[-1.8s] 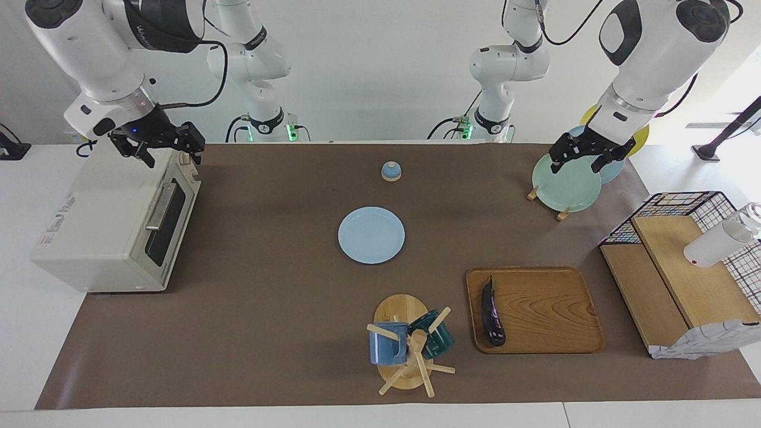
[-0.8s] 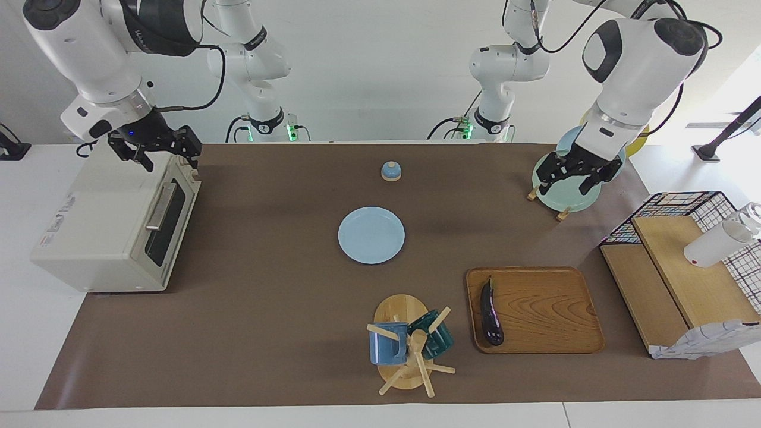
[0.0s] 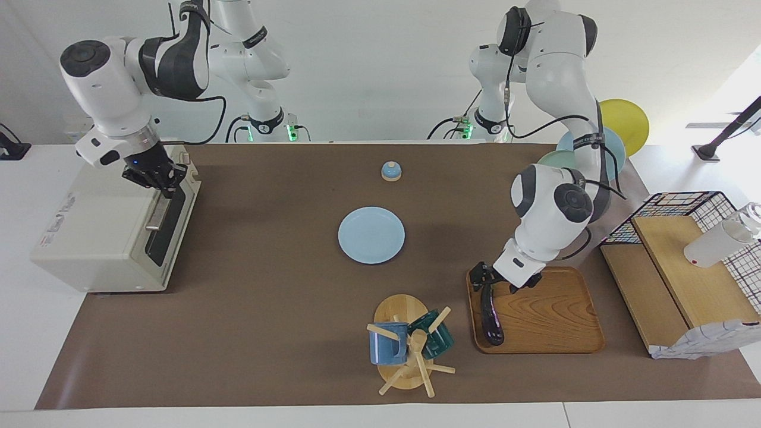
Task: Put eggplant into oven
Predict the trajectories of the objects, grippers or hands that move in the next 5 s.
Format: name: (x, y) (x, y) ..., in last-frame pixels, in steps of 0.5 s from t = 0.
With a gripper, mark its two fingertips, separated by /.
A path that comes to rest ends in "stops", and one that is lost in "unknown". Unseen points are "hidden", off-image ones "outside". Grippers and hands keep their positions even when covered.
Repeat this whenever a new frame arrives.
purple eggplant: (491, 314) (491, 314) (491, 314) (491, 314) (493, 315) (495, 316) (500, 301) (450, 255) (393, 226) (370, 228) (367, 232)
oven door with glass window: (170, 222) (170, 222) (171, 222) (179, 227) (193, 236) (202, 239) stops
robot's left gripper: (478, 290)/(512, 292) (471, 301)/(504, 304) (475, 304)/(509, 307) (479, 306)/(510, 309) (484, 308)/(506, 310) (488, 309)/(500, 310) (490, 298)/(502, 299) (452, 239)/(464, 239) (377, 217)/(388, 218) (361, 229)/(371, 229) (358, 229)/(374, 229)
robot's right gripper: (169, 196)/(169, 196) (158, 199)/(159, 200) (162, 202)/(162, 202) (192, 210)/(192, 210) (224, 229)/(224, 229) (236, 240)/(237, 240) (242, 245)/(242, 245) (265, 241)/(266, 241) (251, 240)/(269, 240) (241, 226)/(269, 226) (237, 225)/(272, 224)

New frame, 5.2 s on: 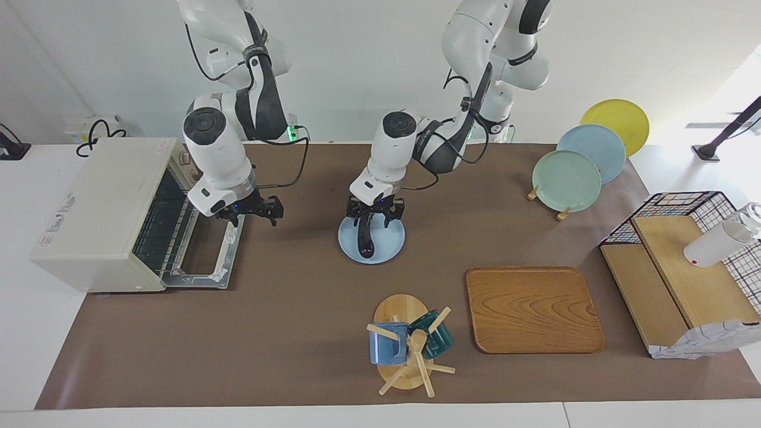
purple eggplant: (365, 233) (365, 233) (365, 233) (365, 233) (365, 233) (365, 233) (361, 232) (300, 240) (207, 239) (168, 233) (159, 230)
light blue plate: (371, 234) (371, 234) (371, 234) (371, 234) (371, 234) (371, 234) (367, 234) (306, 240) (219, 236) (186, 230) (173, 226)
robot's left gripper: (356, 227)/(383, 228) (414, 219)/(448, 219) (505, 205)/(541, 206) (520, 182)/(557, 183) (521, 161)/(559, 162) (532, 170)/(570, 171) (530, 177)/(568, 178) (532, 177)/(570, 178) (532, 177)/(570, 178) (533, 178)/(572, 178) (538, 178)/(576, 178)
robot's right gripper: (237, 225)/(273, 224) (255, 224)/(290, 222) (336, 212)/(371, 209) (399, 230)/(431, 230) (394, 234)/(418, 233) (398, 232)/(408, 232) (397, 233)/(398, 233) (347, 234)/(348, 234) (245, 222)/(246, 222) (218, 221)/(219, 221) (204, 214)/(205, 214)

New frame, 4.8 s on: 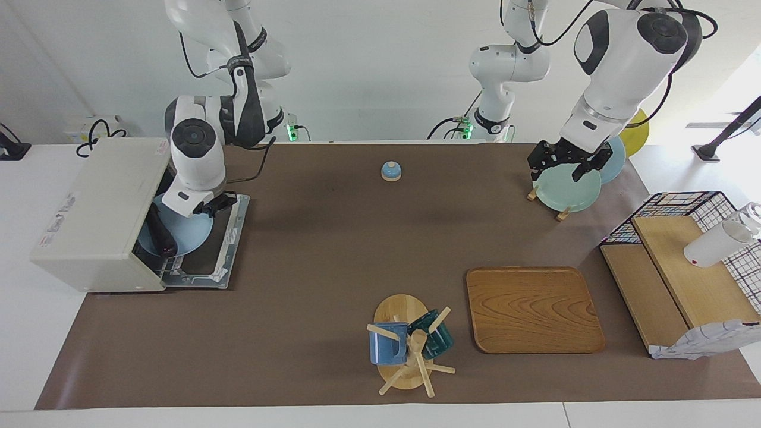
light blue plate: (175, 226) (169, 225) (168, 225) (168, 225) (168, 225) (162, 223) (143, 221) (134, 221) stops
oven door with glass window: (207, 240) (207, 240) (207, 240) (207, 240) (207, 240) (200, 238) (178, 227) (170, 222) stops
robot's right gripper: (210, 216)/(211, 215) (189, 213)/(203, 211) (203, 215)/(219, 212) (252, 242)/(253, 242) (244, 244)/(244, 244) (237, 239)/(237, 239) (180, 210)/(181, 210) (169, 182)/(178, 182) (152, 169)/(189, 167) (152, 153)/(197, 151) (151, 152)/(197, 149)

